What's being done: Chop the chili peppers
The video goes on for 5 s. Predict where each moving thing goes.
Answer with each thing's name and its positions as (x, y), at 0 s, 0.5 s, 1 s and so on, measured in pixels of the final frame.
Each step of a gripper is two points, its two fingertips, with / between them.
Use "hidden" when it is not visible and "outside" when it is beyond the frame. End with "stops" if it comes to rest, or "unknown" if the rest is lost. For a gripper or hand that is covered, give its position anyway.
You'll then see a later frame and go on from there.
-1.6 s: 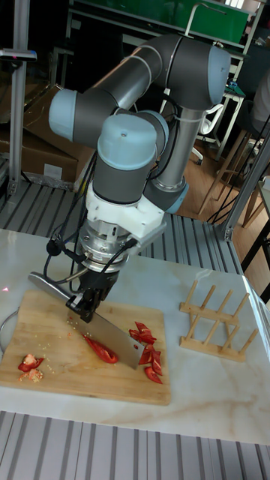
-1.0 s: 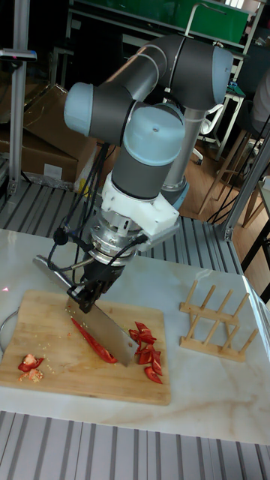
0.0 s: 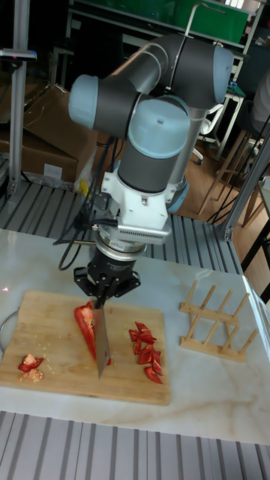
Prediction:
steel cleaver: (100, 321) (99, 328) (97, 335) (95, 342) (100, 350) (106, 361) (110, 359) (116, 352) (122, 345) (124, 338) (126, 329)
large red chili pepper: (92, 332) (92, 332) (92, 332) (92, 332) (93, 332) (93, 332) (94, 332) (95, 332) (97, 332) stops
red chili tip piece: (105, 360) (101, 360) (97, 361) (93, 361) (96, 361) (100, 361) (106, 358) (115, 353) (124, 347) (127, 346) (127, 346)
red chili slice: (100, 352) (98, 352) (95, 352) (93, 352) (95, 352) (97, 352) (102, 350) (109, 347) (115, 343) stops
black two-finger gripper: (97, 308)/(101, 309) (96, 316)/(100, 317) (95, 325)/(99, 326) (94, 333)/(99, 334) (98, 342)/(103, 343) (103, 354)/(108, 354) (107, 351)/(112, 351) (113, 343)/(117, 343) (118, 335)/(123, 335) (120, 328)/(124, 328) (121, 319)/(126, 319)

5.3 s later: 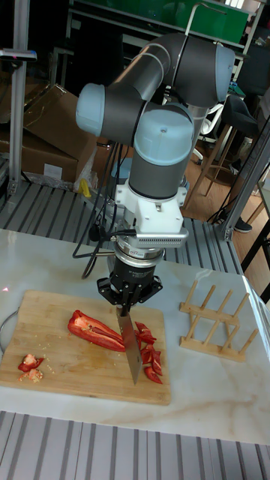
steel cleaver: (127, 326) (126, 328) (126, 329) (126, 330) (126, 330) (126, 330) (128, 333) (131, 336) (130, 335) (129, 333) (128, 333)
black two-finger gripper: (122, 316)/(126, 316) (121, 318)/(126, 317) (121, 320)/(125, 319) (121, 320)/(125, 320) (121, 320)/(125, 320) (121, 321)/(125, 320) (123, 323)/(127, 323) (126, 326)/(130, 326) (125, 325)/(129, 324) (124, 323)/(128, 323) (123, 323)/(127, 322)

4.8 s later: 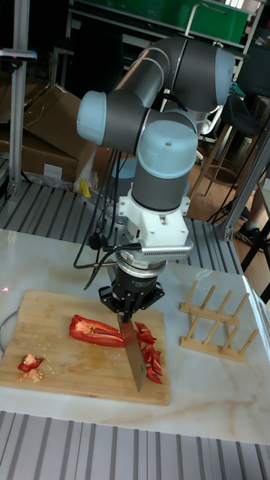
steel cleaver: (128, 333) (128, 333) (127, 333) (126, 334) (125, 336) (124, 338) (122, 339) (119, 341) (116, 343) (114, 344) (112, 344)
large red chili pepper: (100, 334) (100, 334) (100, 334) (100, 334) (99, 335) (98, 336) (96, 337) (93, 339) (90, 341) (88, 341) (87, 341)
red chili tip piece: (131, 342) (131, 342) (130, 342) (130, 342) (129, 343) (128, 345) (126, 345) (123, 345) (120, 345) (118, 345) (117, 345)
red chili slice: (120, 340) (120, 340) (119, 340) (119, 340) (118, 341) (117, 342) (115, 343) (111, 344) (108, 345) (106, 346) (105, 346)
black two-finger gripper: (123, 323)/(127, 322) (123, 323)/(127, 323) (122, 324)/(126, 323) (121, 324)/(126, 324) (120, 327)/(125, 326) (119, 329)/(123, 329) (117, 331)/(121, 330) (114, 333)/(118, 332) (111, 335)/(115, 334) (108, 336)/(113, 335) (107, 336)/(112, 335)

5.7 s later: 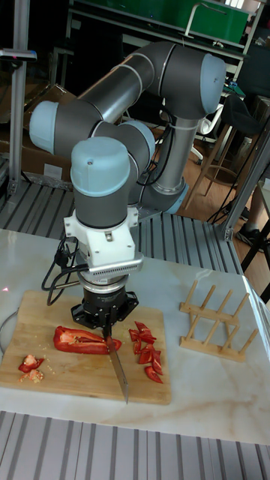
steel cleaver: (110, 344) (115, 343) (120, 342) (124, 341) (129, 340) (123, 339) (118, 338) (113, 337) (108, 332) (103, 328) (100, 329)
large red chili pepper: (86, 342) (81, 342) (77, 342) stops
red chili tip piece: (115, 345) (117, 343) (118, 341) (120, 339) (125, 338) stops
red chili slice: (103, 346) (101, 345) (99, 343) stops
black two-finger gripper: (105, 337)/(110, 336) (110, 335)/(115, 335) (115, 334)/(120, 333) (119, 332)/(124, 332) (124, 332)/(129, 332) (119, 330)/(123, 330) (113, 328)/(118, 328) (108, 326)/(112, 326) (102, 322)/(106, 322) (96, 319)/(101, 318) (93, 320)/(98, 320)

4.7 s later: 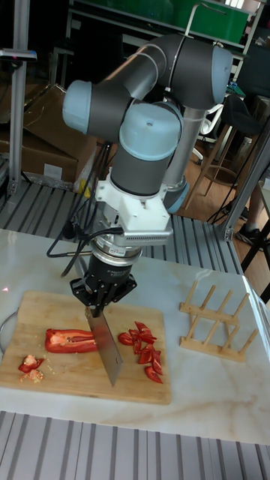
steel cleaver: (100, 326) (100, 331) (99, 336) (98, 338) (96, 341) (96, 343) (96, 344) (95, 344) (96, 345) (97, 346) (98, 348)
red chili slice: (99, 342) (99, 343) (99, 344) (99, 345) (98, 346) (98, 347) (98, 347) (98, 347) stops
black two-finger gripper: (94, 317)/(98, 317) (93, 322)/(98, 322) (93, 327)/(98, 326) (92, 330)/(97, 329) (91, 332)/(96, 331) (91, 334)/(95, 333) (91, 334)/(95, 334) (90, 335)/(95, 334) (91, 335)/(95, 335) (92, 337)/(97, 336) (93, 338)/(98, 338)

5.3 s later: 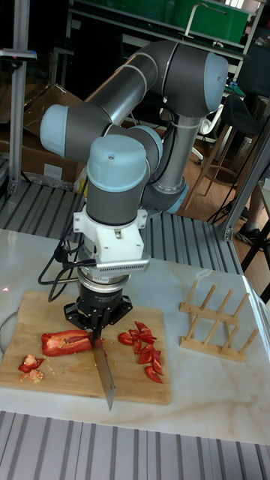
steel cleaver: (98, 349) (102, 345) (105, 342) (107, 338) (109, 334) (110, 331) (109, 332) (109, 334) (109, 337) stops
large red chili pepper: (70, 343) (64, 344) (59, 345) stops
black two-finger gripper: (94, 339)/(99, 339) (97, 336)/(101, 335) (99, 332)/(104, 332) (100, 329)/(104, 328) (101, 326)/(105, 324) (101, 324)/(105, 323) (100, 325)/(104, 324) (100, 327)/(104, 325) (99, 330)/(103, 328) stops

